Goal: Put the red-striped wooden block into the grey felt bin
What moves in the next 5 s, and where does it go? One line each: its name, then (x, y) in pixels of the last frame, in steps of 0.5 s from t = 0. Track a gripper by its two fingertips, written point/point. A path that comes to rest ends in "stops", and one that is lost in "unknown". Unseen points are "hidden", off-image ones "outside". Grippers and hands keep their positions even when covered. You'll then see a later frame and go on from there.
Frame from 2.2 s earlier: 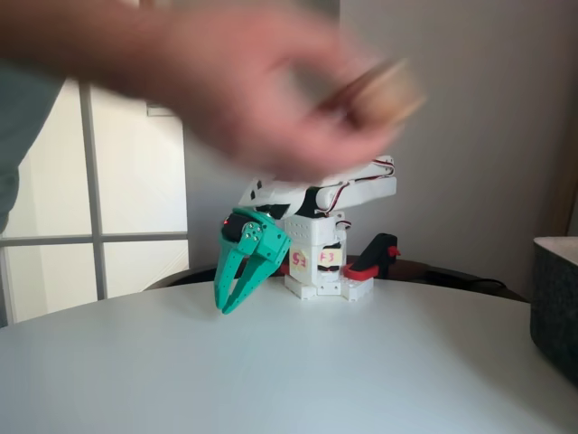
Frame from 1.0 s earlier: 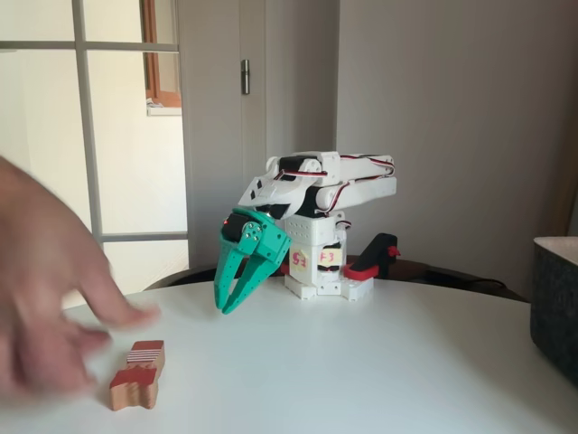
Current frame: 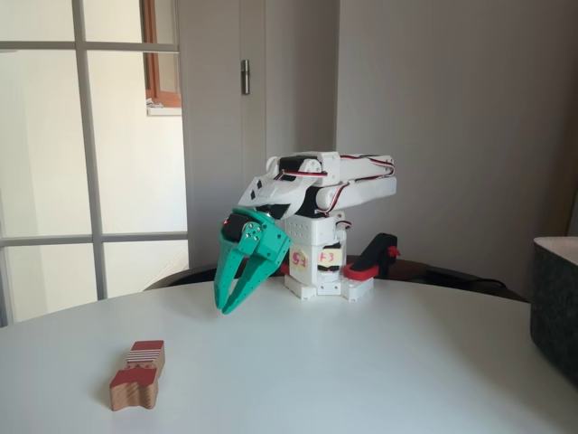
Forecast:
red-striped wooden block: (138, 375) (138, 375) (138, 375) (138, 375) (138, 375) (138, 375) (138, 375) (138, 375) (128, 373) (116, 370) (93, 359)
green gripper: (219, 308)/(225, 313) (219, 308)/(225, 313) (199, 225)/(203, 242) (178, 143)/(182, 170) (153, 207)/(197, 242) (117, 333)/(208, 339) (101, 350)/(197, 348) (106, 375)/(200, 364) (99, 377)/(179, 369) (89, 374)/(153, 371) (66, 363)/(118, 365)

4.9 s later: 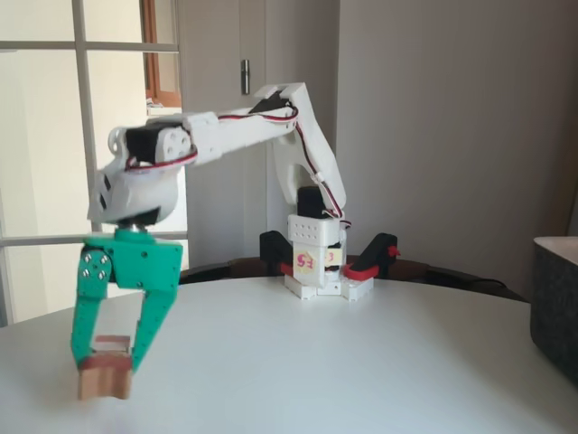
red-striped wooden block: (107, 368) (163, 261) hidden hidden hidden hidden hidden hidden hidden hidden hidden
green gripper: (81, 372)/(132, 373) (128, 266)/(203, 248) outside outside outside outside (545, 37)/(536, 108) (379, 132)/(377, 174) (214, 227)/(219, 239) (203, 266)/(209, 271) (229, 304)/(234, 309)

